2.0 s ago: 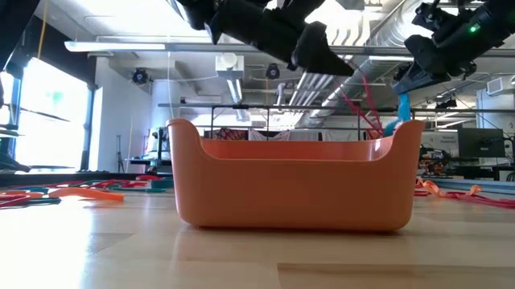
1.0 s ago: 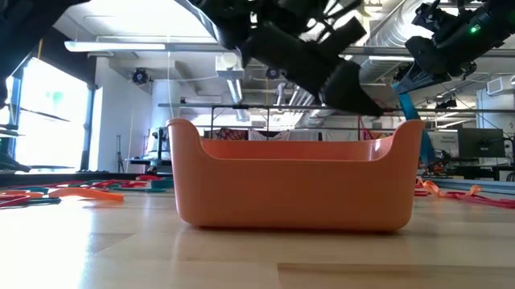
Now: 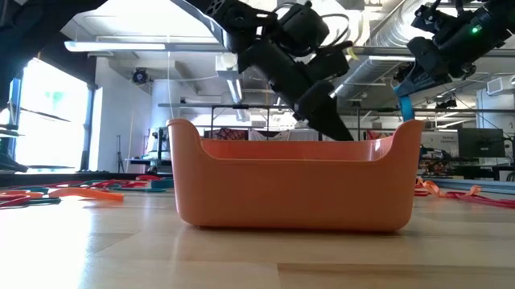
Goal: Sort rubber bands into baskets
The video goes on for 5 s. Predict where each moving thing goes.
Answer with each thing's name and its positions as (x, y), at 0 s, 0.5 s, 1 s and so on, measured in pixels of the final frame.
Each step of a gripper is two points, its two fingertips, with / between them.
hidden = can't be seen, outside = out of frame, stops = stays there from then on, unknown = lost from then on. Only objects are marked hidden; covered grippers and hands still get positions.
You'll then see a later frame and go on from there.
wide blue rubber band: (409, 128) (384, 128) (359, 127) (330, 128) (291, 125) (261, 132) (260, 145) hidden hidden hidden hidden
robot's left gripper: (346, 143)/(349, 145) (364, 116)/(365, 116) (321, 90)/(321, 90) (266, 85)/(266, 85) (247, 90)/(247, 90) (242, 93)/(242, 93) (243, 93)/(243, 93) (243, 93)/(243, 93) (242, 93)/(242, 93) (242, 94)/(242, 94) (241, 98)/(241, 98)
robot's right gripper: (397, 94)/(397, 94) (397, 95)/(397, 95) (364, 97)/(364, 97) (322, 95)/(322, 95) (282, 97)/(282, 97) (252, 107)/(252, 107) (254, 122)/(254, 122) (267, 144)/(271, 144) (257, 133)/(268, 134) (274, 138)/(275, 138) (267, 151)/(267, 151)

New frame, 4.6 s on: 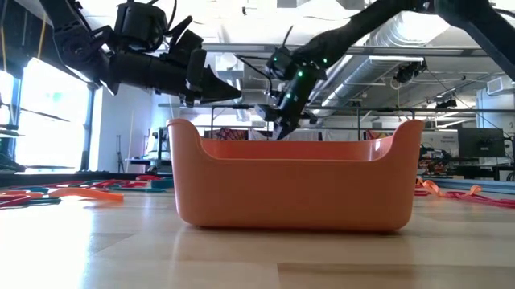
robot's left gripper: (242, 95)/(242, 95) (241, 98)/(241, 98) (241, 98)/(241, 98) (241, 98)/(241, 98) (241, 98)/(241, 98) (240, 102)/(240, 102) stops
robot's right gripper: (275, 141)/(275, 141) (269, 154)/(269, 154) (277, 167)/(277, 167) (278, 169)/(278, 169) (285, 143)/(285, 143) (282, 157)/(282, 157) (276, 166)/(276, 166) (274, 156)/(274, 156) (286, 159)/(286, 159) (284, 168)/(284, 168) (260, 164)/(260, 164)

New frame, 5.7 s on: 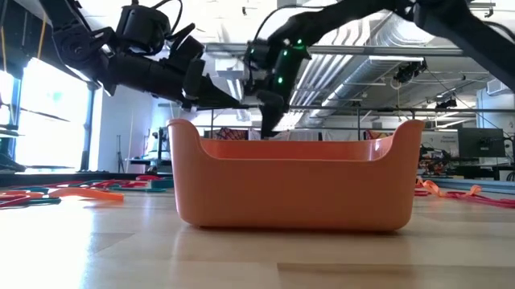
thin dark green rubber band: (26, 190) (26, 190) (26, 190) (26, 190) (26, 190) (26, 190) (26, 190) (25, 188) (23, 183) (34, 172) (135, 135)
robot's left gripper: (239, 104)/(239, 104) (218, 106)/(218, 106) (176, 135)/(175, 135) (111, 139)/(108, 135) (40, 129)/(37, 126) (11, 133)/(10, 131) (17, 169)/(16, 169) (15, 186)/(14, 187) (14, 194)/(12, 196) (40, 172)/(40, 172) (149, 130)/(149, 130)
robot's right gripper: (264, 138)/(264, 138) (256, 129)/(256, 129) (286, 100)/(286, 100) (286, 94)/(286, 94) (286, 94)/(286, 94) (286, 95)/(287, 95) (288, 97)/(289, 98) (288, 97)/(289, 98) (289, 98)/(290, 99) stops

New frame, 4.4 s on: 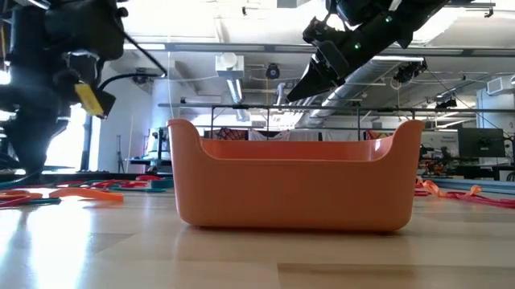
thin dark green rubber band: (20, 177) (122, 138) (218, 127) (244, 136) hidden hidden hidden hidden hidden hidden hidden
robot's left gripper: (34, 177)/(34, 177) (132, 135)/(132, 135) (225, 124)/(225, 124) (251, 142)/(251, 142) (248, 150)/(250, 151) (256, 140)/(259, 141) (268, 135)/(268, 135) (260, 107)/(260, 107) (249, 100)/(249, 100) (256, 90)/(256, 90) (257, 85)/(257, 85)
robot's right gripper: (289, 99)/(290, 99) (291, 101)/(292, 101) (292, 101)/(292, 101) (292, 102)/(292, 102) (297, 108)/(297, 108) (295, 106)/(295, 106) (293, 108)/(293, 108) (311, 123)/(311, 123) (356, 136)/(356, 136) (430, 140)/(424, 145) outside

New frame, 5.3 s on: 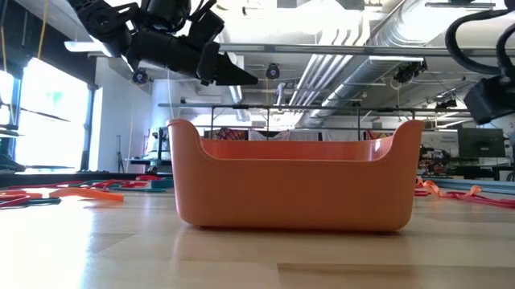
thin dark green rubber band: hidden hidden hidden hidden (455, 167) (337, 133) (285, 122) (257, 140) hidden hidden hidden
robot's left gripper: (258, 82)/(258, 82) (258, 82)/(258, 82) (258, 82)/(258, 82) (258, 82)/(258, 82) (260, 73)/(260, 73) (244, 79)/(244, 79) (236, 88)/(236, 88) (231, 99)/(231, 99) (228, 106)/(228, 106) stops
robot's right gripper: outside outside outside outside (441, 156)/(441, 156) (325, 126)/(325, 126) (286, 117)/(286, 117) (265, 141)/(265, 141) (270, 147)/(270, 147) (269, 152)/(271, 152) (267, 151)/(272, 150)

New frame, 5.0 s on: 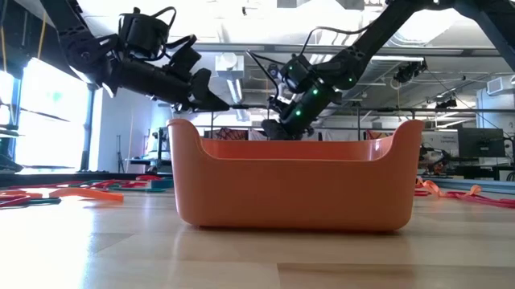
wide teal rubber band: (166, 184) (166, 184) (166, 184) (166, 184) (166, 184) (168, 165) (171, 142) (175, 119) (182, 117) (188, 112) (192, 98)
thin red rubber band: (150, 179) (150, 179) (150, 179) (150, 179) (150, 179) (154, 174) (159, 169) (163, 163) (164, 173) (165, 181) (165, 181)
robot's left gripper: (230, 108)/(230, 108) (216, 140)/(216, 140) (182, 152)/(184, 153) (166, 164)/(171, 165) (163, 181)/(168, 183) (174, 162)/(174, 162) (178, 118)/(178, 118) (187, 94)/(187, 94) (195, 99)/(195, 99) (205, 88)/(205, 88) (214, 69)/(214, 69)
robot's right gripper: (267, 151)/(272, 150) (270, 147)/(270, 146) (266, 148)/(266, 148) (266, 148)/(266, 148) (266, 148)/(266, 148) (265, 148)/(266, 148) (265, 147)/(265, 147) (263, 148)/(263, 148) (262, 149)/(262, 149) (237, 137)/(238, 137) (215, 112)/(217, 114)

